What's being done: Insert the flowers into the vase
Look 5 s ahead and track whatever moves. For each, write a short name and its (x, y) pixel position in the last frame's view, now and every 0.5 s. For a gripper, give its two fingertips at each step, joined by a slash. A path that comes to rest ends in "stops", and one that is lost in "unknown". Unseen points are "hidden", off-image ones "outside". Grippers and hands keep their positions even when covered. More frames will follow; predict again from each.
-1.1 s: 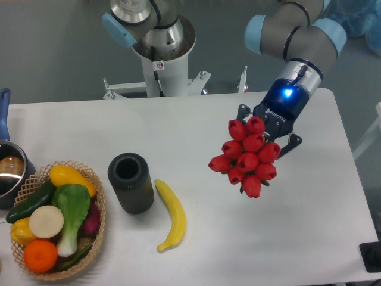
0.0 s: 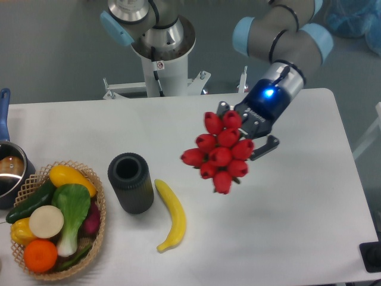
red tulip bouquet: (220, 153) (187, 154) (164, 133) (142, 125) (119, 117) (97, 108) (97, 114) (98, 120) (98, 125) (103, 130) (108, 135)
gripper: (231, 166)/(214, 154) (197, 177)/(181, 162) (169, 161)/(155, 144) (129, 143)/(117, 124) (100, 133)/(91, 113) (96, 138)/(87, 118) (95, 146)/(86, 126) (94, 150)/(85, 131) (96, 149)/(87, 131) (99, 155)/(91, 138) (105, 157)/(96, 141)

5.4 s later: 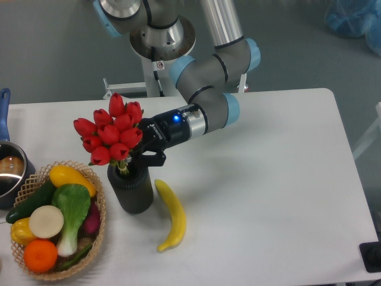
red tulip bouquet: (112, 138) (115, 142) (118, 145) (117, 150) (119, 153) (120, 155) (117, 157) stops
gripper: (113, 160)/(103, 144) (120, 161)/(110, 145) (119, 164)/(109, 149) (118, 169)/(108, 154) (119, 171)/(109, 156) (123, 176)/(109, 156) (131, 179)/(111, 150) (138, 179)/(116, 150) (158, 175)/(136, 149) (178, 168)/(156, 146) (241, 150)/(211, 134)

